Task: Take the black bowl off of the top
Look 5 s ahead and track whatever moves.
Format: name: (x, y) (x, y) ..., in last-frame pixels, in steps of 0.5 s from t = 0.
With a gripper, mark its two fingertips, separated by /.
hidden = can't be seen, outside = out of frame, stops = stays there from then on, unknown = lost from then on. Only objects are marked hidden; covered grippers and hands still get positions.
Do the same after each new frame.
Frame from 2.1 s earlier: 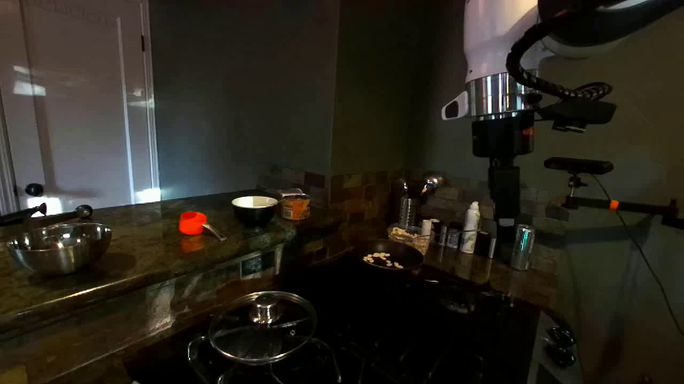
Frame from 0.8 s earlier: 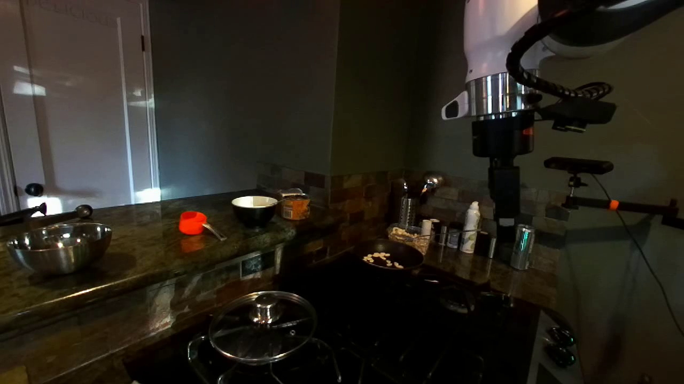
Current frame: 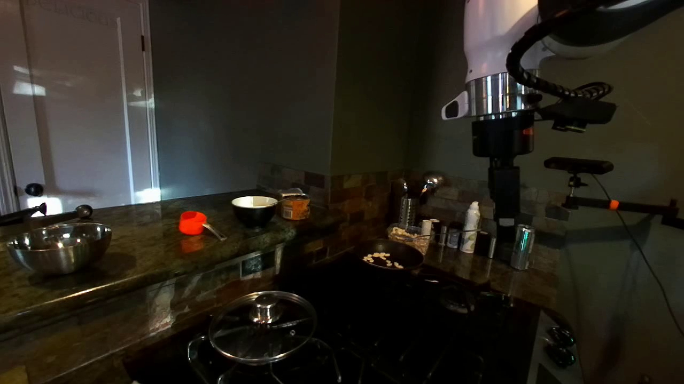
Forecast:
gripper: (501, 221)/(506, 241) (501, 221)/(506, 241) (501, 221)/(506, 241) (501, 221)/(506, 241) (501, 221)/(506, 241) (501, 221)/(506, 241) (501, 221)/(506, 241) (501, 221)/(506, 241) (465, 214)/(470, 234) (380, 209)/(375, 225) (363, 213)/(355, 228)

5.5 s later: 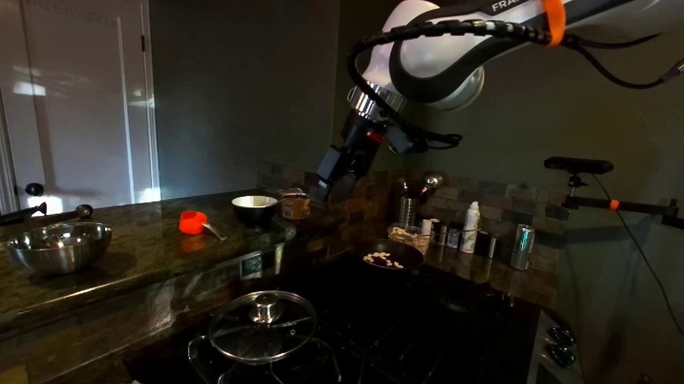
gripper: (345, 194)/(323, 201) (333, 184)/(305, 182) (333, 183)/(303, 176) (309, 182)/(278, 169) (301, 183)/(270, 169) (301, 183)/(270, 169) (296, 194)/(265, 179) (295, 207)/(264, 193) (287, 212)/(266, 203) (277, 212)/(274, 210) (272, 211)/(270, 210)

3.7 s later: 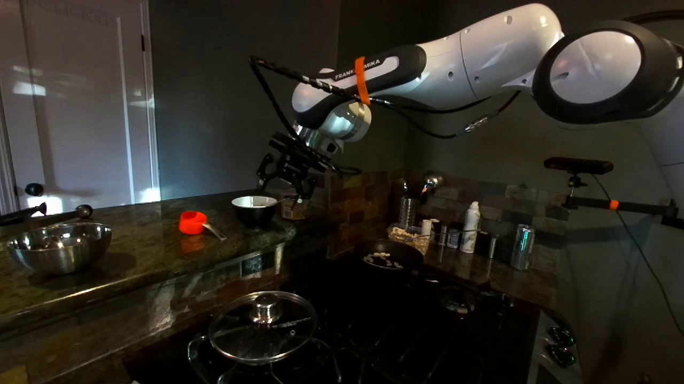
black bowl with white interior: (254, 210) (252, 208) (250, 205) (245, 203) (235, 202) (228, 204) (186, 247) (136, 338) hidden hidden hidden
metal spoon: (254, 203) (256, 201) (257, 200) (256, 198) (251, 194) (246, 195) (211, 237) (177, 326) hidden hidden hidden
gripper: (292, 209)/(263, 196) (282, 213)/(270, 207) (276, 213)/(274, 212) (270, 206)/(267, 205) (260, 198)/(256, 197) (261, 199)/(257, 199) (231, 231)/(227, 232) (184, 308)/(179, 310) (185, 330)/(181, 333) outside outside

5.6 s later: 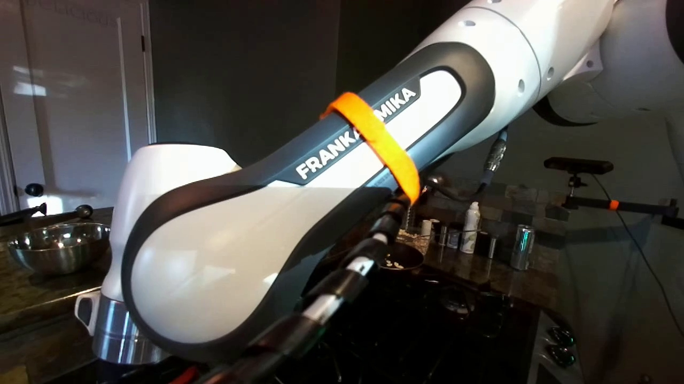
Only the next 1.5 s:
gripper: outside outside outside (197, 383)/outside

